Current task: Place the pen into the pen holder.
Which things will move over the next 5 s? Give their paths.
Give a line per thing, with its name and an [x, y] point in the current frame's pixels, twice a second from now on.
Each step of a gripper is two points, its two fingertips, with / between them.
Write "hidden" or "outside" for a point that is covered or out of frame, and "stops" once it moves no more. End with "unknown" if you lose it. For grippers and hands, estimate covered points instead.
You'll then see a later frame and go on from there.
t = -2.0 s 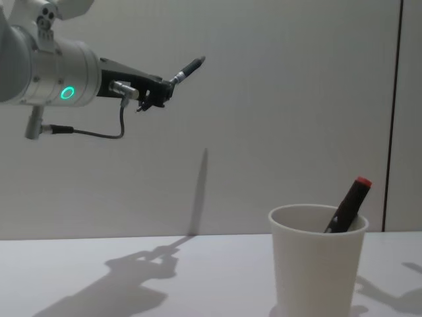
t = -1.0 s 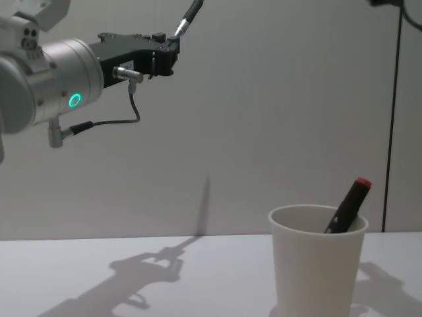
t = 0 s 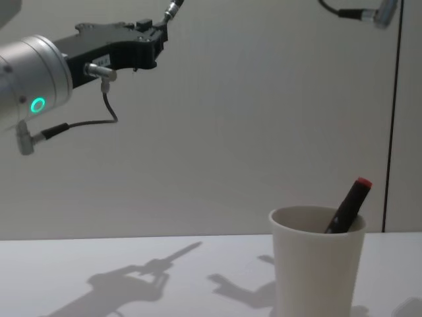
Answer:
black ballpoint pen: [166, 22] [161, 18] [157, 15] [154, 15] [153, 16] [152, 16] [151, 17] [150, 17] [150, 17] [153, 14] [155, 12]
left gripper: [159, 28]/[165, 33] [156, 23]/[162, 28] [152, 19]/[159, 23] [149, 20]/[155, 25] [147, 21]/[154, 25] [146, 22]/[153, 26] [145, 22]/[152, 27] [144, 23]/[150, 28] [144, 24]/[151, 28] [134, 21]/[157, 30] [123, 18]/[164, 31]
right gripper: outside outside [218, 4]/[203, 0] [202, 22]/[182, 0] [189, 28]/[168, 0] [182, 32]/[159, 0] [171, 27]/[148, 0] [161, 16]/[143, 0] [155, 7]/[147, 1] [158, 5]/[150, 0] [160, 4]/[152, 0]

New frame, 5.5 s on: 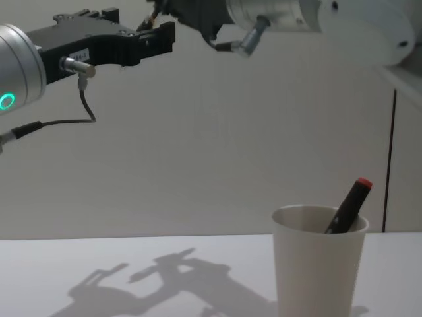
black ballpoint pen: [157, 10] [205, 8] [253, 5] [298, 10] [335, 27] [345, 50] [324, 26] [307, 30] [302, 72] [305, 101] [298, 138]
left gripper: [112, 16]/[170, 33] [99, 10]/[156, 24] [87, 4]/[141, 14] [69, 0]/[123, 0] outside outside outside outside outside outside outside
right gripper: [163, 2]/[155, 0] outside outside outside [335, 2]/[342, 2] [338, 7]/[348, 9] [320, 3]/[329, 3] [304, 14]/[312, 15] [296, 49]/[304, 51] [298, 81]/[306, 83] [292, 119]/[299, 121]

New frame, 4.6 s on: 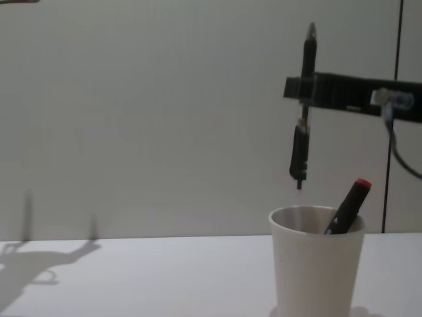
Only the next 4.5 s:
black ballpoint pen: [305, 106] [297, 146] [292, 195] [324, 250] stops
right gripper: [299, 87]/[307, 89] [290, 127]/[297, 129] [282, 144]/[293, 147] [262, 147]/[274, 151] [272, 114]/[284, 117] [333, 86]/[343, 87] [375, 97]/[385, 98] [371, 122]/[388, 127] [369, 144]/[400, 151] [366, 165]/[411, 175]

